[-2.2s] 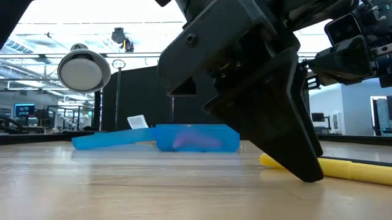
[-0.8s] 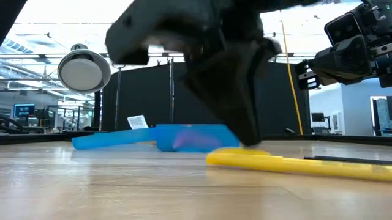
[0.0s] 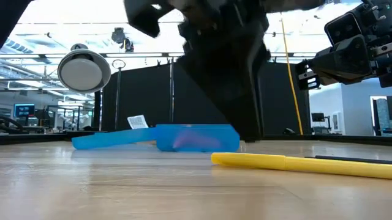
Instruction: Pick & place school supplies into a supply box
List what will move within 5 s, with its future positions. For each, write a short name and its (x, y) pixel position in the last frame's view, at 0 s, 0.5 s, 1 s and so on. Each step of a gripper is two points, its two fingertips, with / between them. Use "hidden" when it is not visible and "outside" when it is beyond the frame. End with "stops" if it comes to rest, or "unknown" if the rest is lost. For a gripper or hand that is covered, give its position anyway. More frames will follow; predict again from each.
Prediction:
yellow highlighter: (303, 166) (303, 166) (299, 165) (291, 164) (283, 162) (280, 162) (277, 161) stops
robot's left gripper: (266, 129)/(262, 132) (249, 156)/(243, 162) (231, 190)/(227, 194) (237, 169)/(234, 173) (232, 156)/(229, 159) (225, 129)/(225, 129) (206, 44)/(206, 44) (153, 18)/(153, 18) (134, 30)/(133, 28) (132, 39)/(131, 39) (125, 69)/(124, 69)
robot's right gripper: (316, 75)/(316, 75) (316, 75)/(316, 75) (316, 75)/(316, 75) (316, 75)/(316, 75) (316, 75)/(316, 75) (316, 75)/(316, 75) (316, 74)/(316, 74) (292, 69)/(292, 69) (252, 21)/(252, 21) (200, 96)/(200, 97) (191, 103)/(201, 114)

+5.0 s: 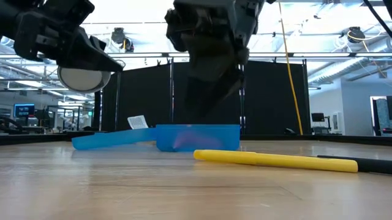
yellow highlighter: (276, 161) (276, 161) (276, 161) (274, 160) (264, 160) (236, 164) (207, 167) (180, 171) (167, 174) stops
robot's left gripper: (125, 68)/(124, 68) (124, 71)/(123, 71) (125, 71)/(123, 71) (125, 71)/(123, 72) (125, 71)/(123, 72) (124, 72)/(123, 72) (123, 75)/(121, 75) (120, 80)/(118, 81) (117, 82)/(115, 81) (115, 67)/(113, 65) (85, 26)/(85, 25)
robot's right gripper: (189, 104)/(200, 115) (199, 117)/(213, 126) (228, 159)/(241, 163) (271, 215)/(273, 208) (266, 212)/(267, 210) (224, 161)/(226, 161) (204, 134)/(204, 134) (196, 94)/(196, 95) (202, 86)/(202, 86) (239, 62)/(239, 62) (271, 69)/(271, 69)

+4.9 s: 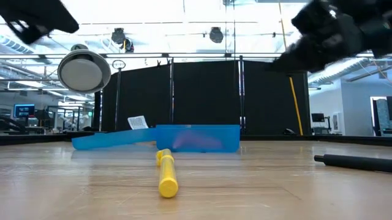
yellow highlighter: (167, 174) (167, 174) (167, 174) (167, 174) (167, 174) (179, 170) (75, 175) (78, 178) (78, 178) (78, 178) (69, 175)
robot's left gripper: (85, 26)/(85, 26) (96, 14)/(96, 13) (175, 84)/(182, 82) (157, 119)/(203, 111) (143, 169)/(186, 165) (133, 181)/(158, 181) (137, 181)/(149, 182) (137, 166)/(174, 166) (103, 168)/(151, 171) (103, 190)/(135, 193) (114, 204)/(131, 208)
robot's right gripper: (264, 66)/(264, 66) (292, 73)/(292, 73) (294, 77)/(294, 77) (300, 78)/(300, 78) (300, 76)/(300, 76) stops

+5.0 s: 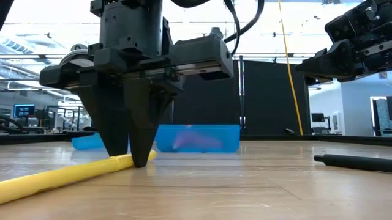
yellow highlighter: (69, 175) (71, 170) (90, 166) (118, 120) (157, 97) (191, 98) (184, 125) (178, 130) (177, 136) (175, 142) (175, 142)
robot's left gripper: (114, 204)/(131, 208) (133, 184)/(141, 184) (146, 158)/(153, 158) (158, 119)/(165, 118) (187, 71)/(193, 69) (200, 101)/(204, 100) (187, 124)/(192, 124) (183, 127)/(188, 127) (182, 142)/(187, 143) (183, 133)/(199, 135) (168, 19)/(174, 17)
robot's right gripper: (299, 75)/(299, 75) (299, 75)/(299, 75) (299, 74)/(299, 74) (299, 73)/(299, 73) (298, 71)/(298, 71) (299, 73)/(299, 73) (300, 76)/(300, 76) (299, 73)/(299, 73) (299, 74)/(299, 74) (299, 74)/(299, 74) (310, 90)/(310, 90)

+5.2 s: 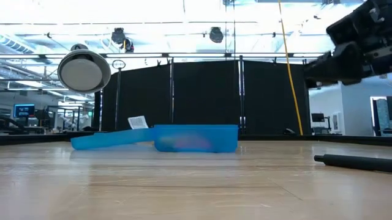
robot's left gripper: outside (150, 15)/(150, 15) (110, 41)/(110, 41) (112, 62)/(111, 61) (114, 77)/(113, 77) (115, 74)/(114, 74) stops
robot's right gripper: (307, 79)/(307, 79) (300, 49)/(300, 49) (297, 62)/(297, 62) (282, 57)/(282, 57) outside outside (331, 85)/(331, 85) (334, 126)/(350, 128) (360, 172)/(370, 170) (391, 210)/outside (346, 171)/(348, 172)

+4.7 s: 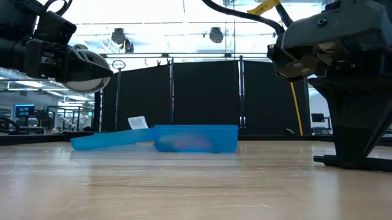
black pen: (361, 163) (351, 161) (349, 161) (356, 161) (356, 160) (354, 159) (336, 148) (225, 57) (202, 91) (196, 122) (202, 134)
robot's right gripper: outside (324, 146)/(324, 147) (328, 144)/(329, 144) (343, 172)/(349, 172) (368, 190)/(371, 188) (347, 182)/(348, 182) (300, 142)/(301, 142) (189, 49)/(190, 51) (186, 81)/(187, 82) (190, 116)/(191, 117) (203, 129)/(204, 130)

